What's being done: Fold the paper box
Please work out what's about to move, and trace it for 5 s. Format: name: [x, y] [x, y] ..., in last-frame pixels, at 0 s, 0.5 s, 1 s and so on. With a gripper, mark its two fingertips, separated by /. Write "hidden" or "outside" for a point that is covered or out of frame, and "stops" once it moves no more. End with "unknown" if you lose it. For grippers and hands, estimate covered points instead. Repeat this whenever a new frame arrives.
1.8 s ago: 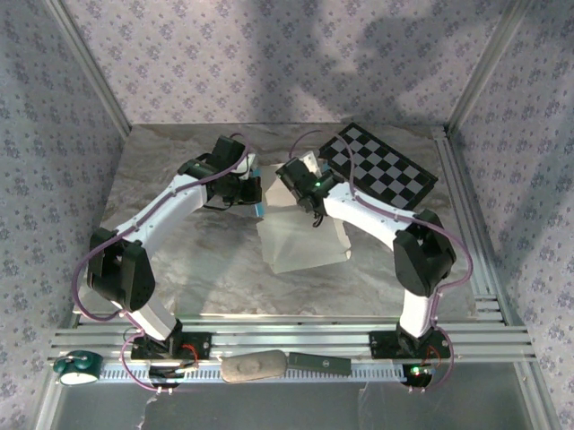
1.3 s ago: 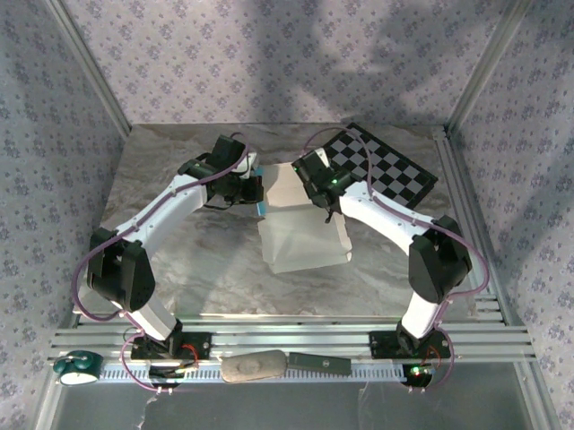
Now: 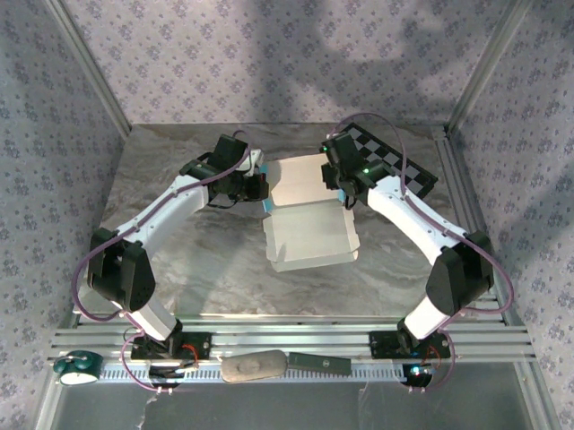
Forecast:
blue and white paper box: [308, 213] [309, 212] [309, 213] [307, 214] [306, 214] [308, 213] [306, 214] [305, 214] [304, 214] [302, 214] [297, 217]
robot's right gripper: [332, 172]/[343, 171] [336, 170]/[338, 170] [337, 168]/[338, 168] [331, 172]/[341, 170] [335, 167]/[349, 165] [337, 171]/[339, 170] [332, 175]/[346, 173] [335, 191]/[345, 190] [339, 191]/[340, 190] [339, 190]/[339, 190] [331, 193]/[331, 193]

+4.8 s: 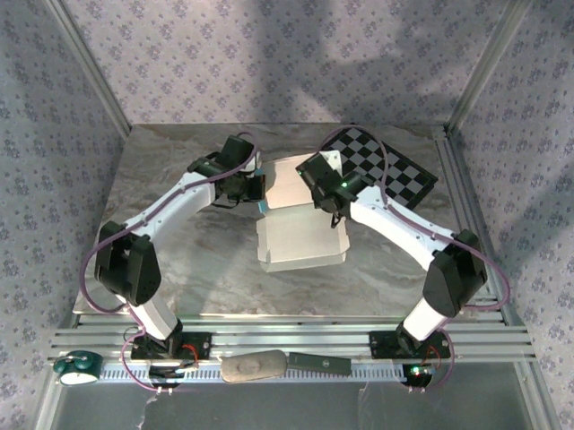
blue and white paper box: [300, 214] [293, 221] [289, 227] [288, 230] [290, 229] [290, 225] [291, 217] [291, 219] [286, 209] [281, 200] [292, 204]
robot's left gripper: [261, 195]/[261, 195] [255, 199]/[255, 199] [254, 209]/[254, 209] [248, 210]/[256, 210] [247, 202]/[261, 202] [239, 196]/[253, 195] [234, 189]/[247, 187] [243, 202]/[257, 201] [246, 236]/[260, 236] [235, 233]/[249, 233] [229, 223]/[244, 222]
robot's right gripper: [334, 188]/[334, 188] [327, 198]/[327, 198] [322, 208]/[323, 208] [323, 209]/[323, 209] [330, 210]/[330, 210] [329, 219]/[329, 219] [308, 239]/[316, 249] [315, 200]/[336, 213] [321, 204]/[337, 201] [325, 204]/[326, 204] [336, 239]/[336, 239]

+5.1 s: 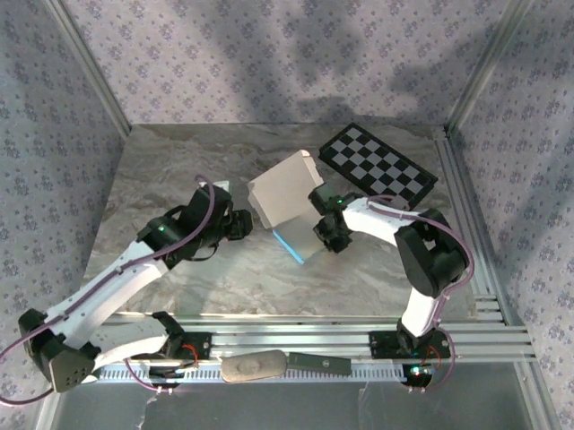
blue and white paper box: [295, 205] [295, 202] [295, 202] [295, 202] [295, 202] [293, 203] [291, 203] [291, 206] [288, 215] [286, 217] [280, 202]
robot's left gripper: [232, 221]/[247, 220] [226, 210]/[241, 206] [241, 203]/[255, 200] [247, 195]/[259, 192] [251, 195]/[259, 192] [255, 189]/[255, 189] [253, 188]/[253, 188] [254, 186]/[254, 186] [256, 191]/[256, 191] [253, 193]/[253, 193] [246, 174]/[246, 174]
robot's right gripper: [327, 243]/[328, 245] [312, 223]/[324, 238] [330, 171]/[345, 172] [318, 172]/[329, 171] [313, 172]/[323, 171] [316, 174]/[316, 174] [318, 176]/[318, 176] [320, 181]/[320, 181] [323, 194]/[323, 194] [321, 194]/[321, 194] [314, 179]/[314, 179]

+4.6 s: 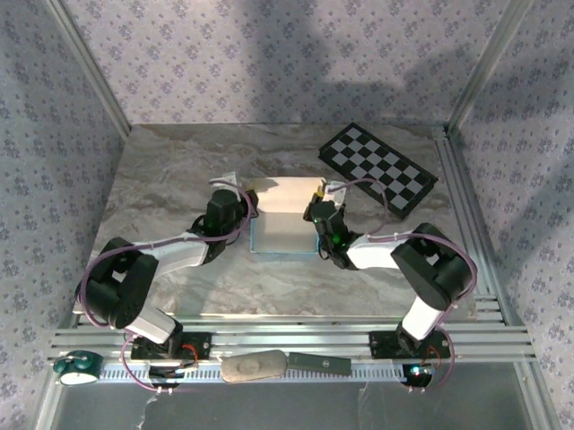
blue and white paper box: [285, 217] [279, 199] [277, 205] [279, 214] [281, 222] [284, 223] [289, 231] [292, 230] [293, 235] stops
robot's left gripper: [252, 191]/[252, 191] [246, 171]/[246, 171] [244, 190]/[244, 190] [245, 200]/[245, 200] [246, 206]/[246, 206] [248, 207]/[248, 207] [252, 209]/[252, 209] [256, 211]/[256, 211] [257, 211]/[257, 211] stops
robot's right gripper: [320, 193]/[320, 193] [313, 176]/[313, 176] [310, 191]/[310, 191] [312, 198]/[312, 198] [313, 206]/[317, 207] [313, 214]/[327, 216] [326, 216]/[340, 220] [343, 188]/[357, 198] [328, 180]/[342, 194] [325, 204]/[335, 220] [329, 198]/[338, 214]

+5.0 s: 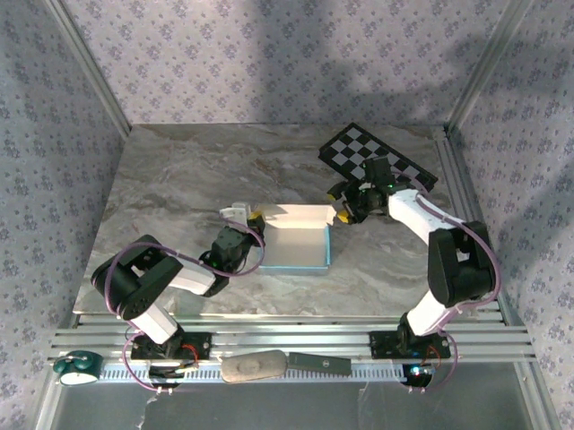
blue and white paper box: [295, 237] [293, 240] [291, 242] [289, 243] [286, 224] [289, 219] [289, 219] [289, 219] [287, 214] [282, 195] [286, 197]
robot's left gripper: [260, 213]/[260, 213] [262, 215]/[262, 215] [262, 217]/[262, 217] [258, 214]/[258, 214] [251, 201]/[251, 201] [252, 202]/[252, 202] [252, 202]/[252, 202] [252, 203]/[252, 203] [246, 198]/[246, 198] [242, 186]/[242, 186] [246, 189]/[246, 189]
robot's right gripper: [328, 198]/[337, 214] [322, 211]/[329, 228] [322, 214]/[326, 232] [322, 206]/[323, 225] [321, 186]/[322, 204] [329, 185]/[331, 203] [327, 182]/[328, 188] [325, 204]/[325, 204] [346, 163]/[349, 165] [343, 171]/[349, 172] [322, 172]/[333, 169]

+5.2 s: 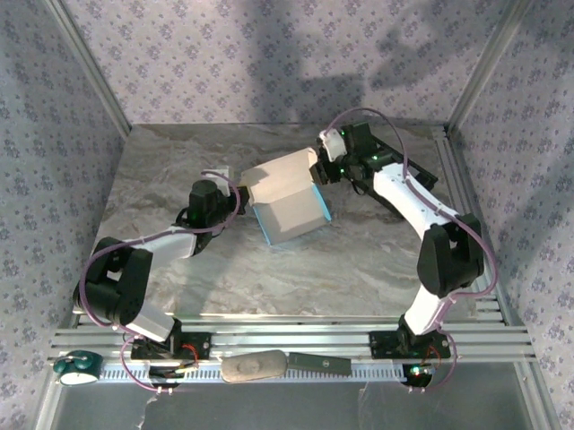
blue and white paper box: [286, 196] [286, 196] [284, 198] [286, 200] [288, 206] [288, 216] [288, 227] [287, 235] stops
robot's left gripper: [247, 188]/[247, 188] [247, 188]/[247, 188] [247, 185]/[247, 185] [251, 185]/[251, 185] [253, 193]/[253, 193] [252, 200]/[252, 200] [253, 209]/[254, 209] [253, 219]/[256, 219] [250, 226]/[258, 227] [239, 239]/[249, 237] [229, 215]/[238, 199]
robot's right gripper: [314, 172]/[327, 165] [313, 168]/[324, 161] [311, 170]/[311, 170] [315, 180]/[315, 180] [318, 190]/[318, 190] [318, 199]/[318, 199] [319, 208]/[319, 208] [320, 214]/[320, 214] [319, 219]/[319, 219] stops

